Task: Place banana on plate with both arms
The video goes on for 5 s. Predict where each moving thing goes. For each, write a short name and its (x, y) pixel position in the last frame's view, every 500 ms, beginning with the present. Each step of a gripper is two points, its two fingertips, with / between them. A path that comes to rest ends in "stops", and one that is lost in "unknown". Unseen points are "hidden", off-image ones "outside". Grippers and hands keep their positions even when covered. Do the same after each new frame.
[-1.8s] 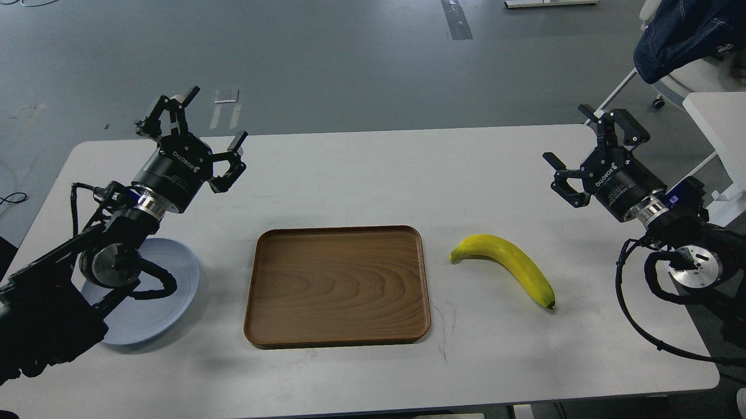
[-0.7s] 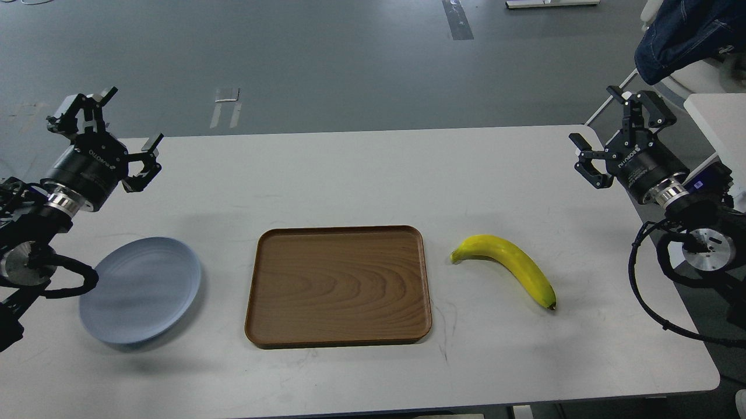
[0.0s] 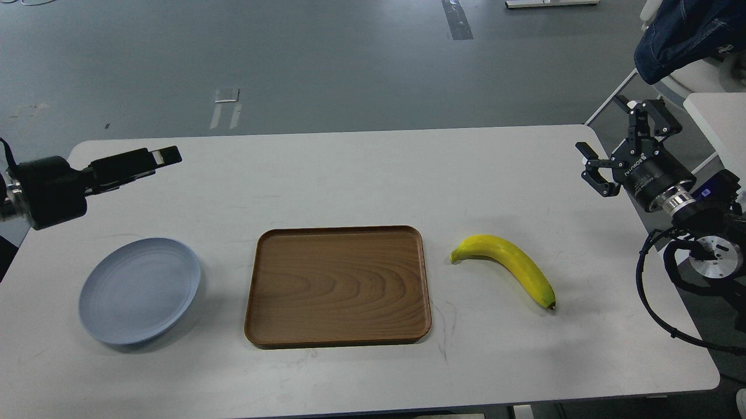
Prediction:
light blue plate: (140, 291) (140, 291) (140, 291) (136, 292) (135, 290) (185, 265) (262, 230) (323, 252) (347, 275) stops
robot's left gripper: (178, 142)/(160, 160) (126, 235)/(85, 227) (105, 271)/(63, 270) (88, 288)/(72, 288) (84, 284)/(84, 284) (96, 230)/(96, 230) (223, 187)/(223, 187) (299, 217)/(299, 217) (317, 240)/(313, 238) (324, 226)/(294, 215) (196, 82)/(206, 127)
robot's right gripper: (621, 96)/(584, 139) (620, 102)/(584, 144) (619, 102)/(582, 144) (621, 107)/(584, 149) (620, 107)/(584, 149) (620, 108)/(584, 150) (621, 109)/(585, 150) (628, 108)/(592, 150) (633, 110)/(597, 152) stops

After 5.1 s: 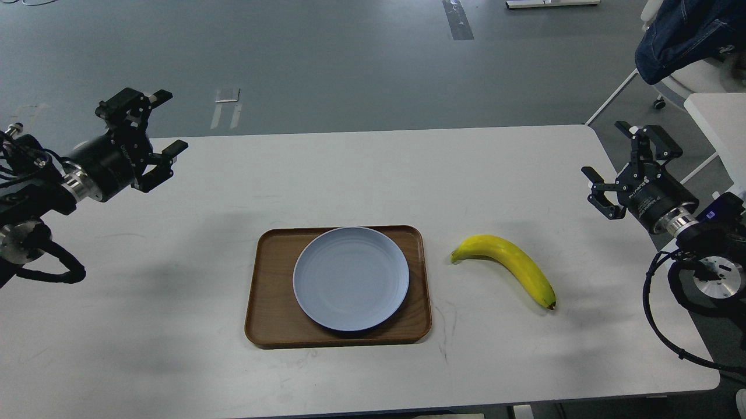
yellow banana: (509, 263) (509, 263) (509, 263) (509, 263) (510, 262) (511, 239) (436, 227) (374, 247) (359, 261) stops
robot's left gripper: (163, 89)/(182, 135) (100, 103)/(133, 146) (90, 99)/(126, 141) (91, 99)/(126, 141) (94, 98)/(129, 140) (94, 97)/(129, 139) (91, 91)/(128, 134) stops
robot's right gripper: (624, 122)/(590, 163) (574, 141)/(571, 182) (539, 218)/(573, 212) (524, 261)/(556, 244) (517, 262)/(529, 255) (525, 241)/(525, 240) (432, 213)/(433, 212) (379, 252)/(381, 251) (373, 263)/(378, 258) (362, 262)/(380, 249) (344, 240)/(378, 224)

